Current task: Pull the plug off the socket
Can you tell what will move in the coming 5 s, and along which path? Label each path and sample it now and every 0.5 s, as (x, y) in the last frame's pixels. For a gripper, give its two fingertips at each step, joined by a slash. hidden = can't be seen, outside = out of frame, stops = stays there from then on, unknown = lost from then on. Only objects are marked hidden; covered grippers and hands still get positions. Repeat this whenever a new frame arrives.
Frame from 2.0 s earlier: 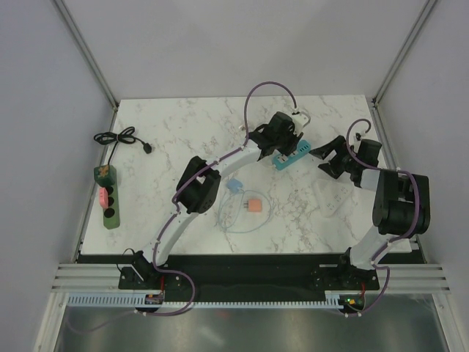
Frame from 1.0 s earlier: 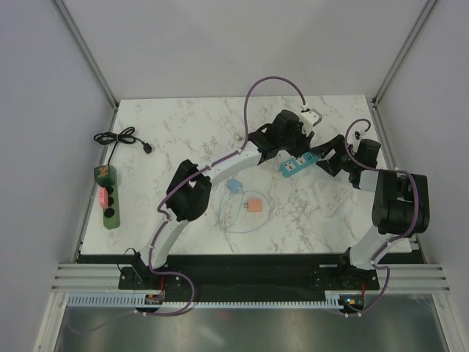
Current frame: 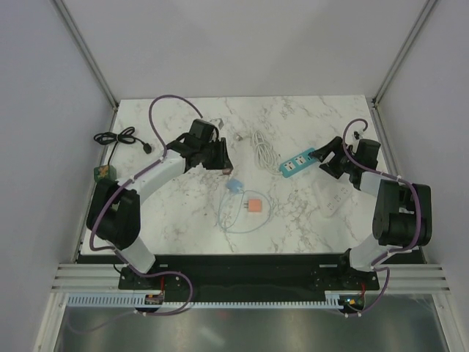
brownish-pink plug adapter: (227, 170) (224, 196) (227, 198) stops
green power strip: (109, 197) (109, 197) (109, 197) (109, 197) (109, 197) (109, 197) (109, 197) (109, 197) (109, 197) (111, 196) (122, 189)
robot's left gripper: (225, 167)/(231, 167) (222, 195)/(228, 195) (210, 191)/(229, 189) (175, 180)/(199, 176) (134, 210)/(156, 195) (112, 221)/(126, 199) (101, 222)/(101, 222) (95, 222)/(95, 222) (99, 221)/(99, 221) (101, 218)/(101, 218) (119, 207)/(119, 207)
robot's right gripper: (310, 154)/(320, 165) (310, 154)/(322, 164) (309, 156)/(321, 167) (307, 158)/(320, 168) (305, 157)/(317, 167) (302, 157)/(315, 167) stops

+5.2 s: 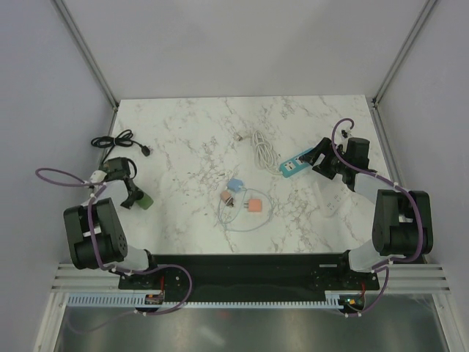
brownish-pink plug adapter: (227, 198) (227, 198) (227, 198) (227, 198) (227, 198) (227, 198) (227, 198) (227, 198) (227, 198) (233, 198) (240, 199)
green power strip: (127, 186) (134, 180) (137, 177) (138, 177) (138, 177) (138, 177) (138, 177) (144, 178) (175, 173) (205, 165) (218, 160)
pink square plug: hidden hidden (138, 175) (138, 175) (138, 175) (138, 175) (139, 174) (146, 174) (178, 169) (208, 162) (221, 157)
dark green cube plug: (108, 169) (113, 168) hidden hidden (119, 166) (119, 166) (119, 166) (126, 165) (159, 157) (191, 148) (207, 142)
bundled black power cord: (119, 142) (119, 142) (119, 142) (119, 142) (119, 142) (119, 142) (119, 142) (120, 141) (131, 135) (146, 128) (155, 124)
robot's left gripper: (130, 202)/(130, 202) (159, 191)/(159, 191) (152, 171)/(154, 169) (124, 147)/(142, 129) (106, 154)/(120, 131) (116, 167)/(122, 143) (118, 168)/(124, 144) (119, 169)/(124, 146) (130, 165)/(136, 145) (169, 154)/(182, 139) (198, 143)/(214, 131)
robot's right gripper: (300, 158)/(313, 167) (298, 160)/(312, 169) (286, 151)/(307, 154) (214, 170)/(232, 157) (170, 186)/(182, 167) (159, 191)/(170, 173) (157, 194)/(167, 179) (163, 190)/(169, 181) (193, 189)/(201, 181) (231, 179)/(241, 175) (233, 178)/(244, 174)

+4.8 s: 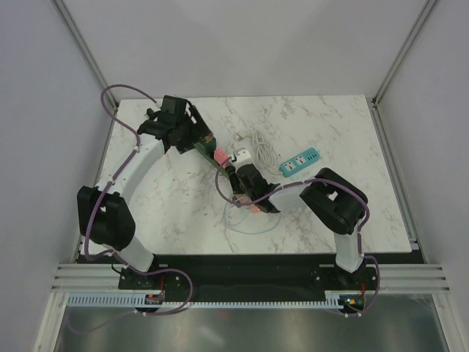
green power strip: (218, 160) (218, 159) (214, 158) (214, 158) (214, 158) (212, 159) (210, 161) (209, 160) (208, 159) stops
pink square plug: (221, 157) (221, 156) (217, 156) (217, 156) (216, 156) (214, 157) (210, 160) (209, 160) (207, 159) (204, 158) (203, 158)
robot's left gripper: (194, 146)/(210, 134) (200, 156)/(217, 146) (203, 159)/(219, 150) (206, 160)/(221, 151) (202, 159)/(218, 150) (201, 159)/(218, 149) (202, 162)/(218, 153) (210, 158)/(211, 157) (206, 158)/(209, 156) stops
robot's right gripper: (233, 179)/(243, 174) (234, 178)/(244, 172) (228, 176)/(238, 169) (228, 176)/(238, 170) (227, 176)/(237, 170) (226, 177)/(235, 170) (223, 180)/(232, 172) (222, 179)/(231, 172) (220, 179)/(229, 172) (214, 180)/(225, 172) (209, 178)/(224, 169)

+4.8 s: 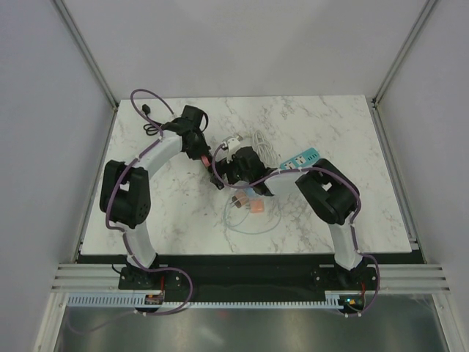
pink square plug: (204, 158) (201, 157) (200, 156) (200, 157) (203, 144) (205, 141) (212, 152) (208, 187) (212, 205) (213, 213) (213, 212)
robot's left gripper: (204, 157)/(207, 155) (201, 156)/(203, 155) (199, 156)/(202, 155) (200, 157)/(202, 155) (200, 147)/(203, 145) (203, 139)/(205, 138) (215, 148)/(218, 147) (206, 189)/(209, 188) (212, 205)/(215, 204) (201, 210)/(216, 204) (191, 160)/(213, 151)
robot's right gripper: (212, 179)/(228, 169) (207, 165)/(218, 161) (206, 172)/(214, 170) (207, 172)/(213, 171) (209, 167)/(213, 168) (211, 165)/(215, 166) (213, 162)/(224, 161) (215, 162)/(226, 160) (220, 163)/(231, 161) stops

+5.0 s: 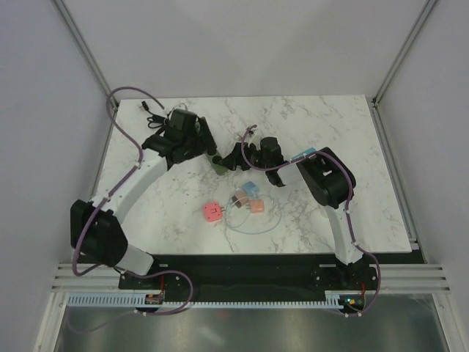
green power strip: (209, 150) (209, 150) (209, 150) (209, 150) (200, 160) (199, 157) (199, 159) (199, 159) (199, 159) (200, 161) (202, 163)
robot's left gripper: (191, 155)/(213, 145) (188, 130)/(210, 122) (190, 135)/(210, 127) (196, 138)/(209, 133) (188, 147)/(203, 143) (189, 142)/(204, 138) (189, 143)/(204, 140) (189, 144)/(204, 140) (189, 143)/(204, 139) (189, 144)/(204, 141) (192, 149)/(206, 145)
robot's right gripper: (220, 164)/(231, 161) (220, 164)/(231, 162) (220, 164)/(231, 162) (220, 164)/(231, 162) (211, 161)/(221, 160) (205, 160)/(213, 160) (213, 159)/(224, 159) (208, 152)/(217, 156) (195, 155)/(203, 159) (196, 158)/(199, 160) (199, 161)/(201, 164)

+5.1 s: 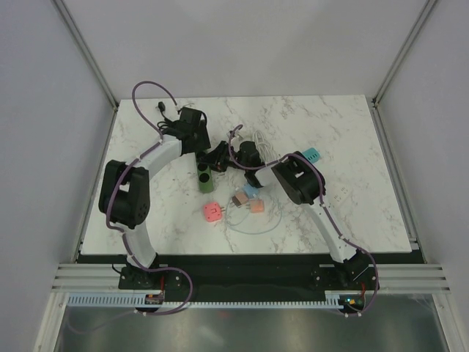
green power strip: (202, 163) (204, 164) (204, 164) (204, 164) (204, 164) (204, 164) (204, 164) (208, 156) (212, 147) (225, 144) (225, 144)
robot's left gripper: (193, 149)/(207, 146) (195, 149)/(209, 146) (194, 149)/(208, 145) (193, 150)/(207, 145) (192, 151)/(206, 145) (191, 151)/(205, 145) (190, 150)/(204, 145) (191, 133)/(207, 130) (190, 136)/(205, 132) (200, 140)/(215, 137) (240, 157)/(255, 157)
robot's right gripper: (199, 161)/(202, 164) (201, 162)/(204, 165) (202, 161)/(204, 164) (202, 162)/(205, 165) (202, 162)/(205, 165) (201, 162)/(204, 165) (201, 162)/(204, 164) (206, 153)/(210, 156) (205, 142)/(216, 148) (228, 140)/(245, 145) (262, 142)/(282, 147)

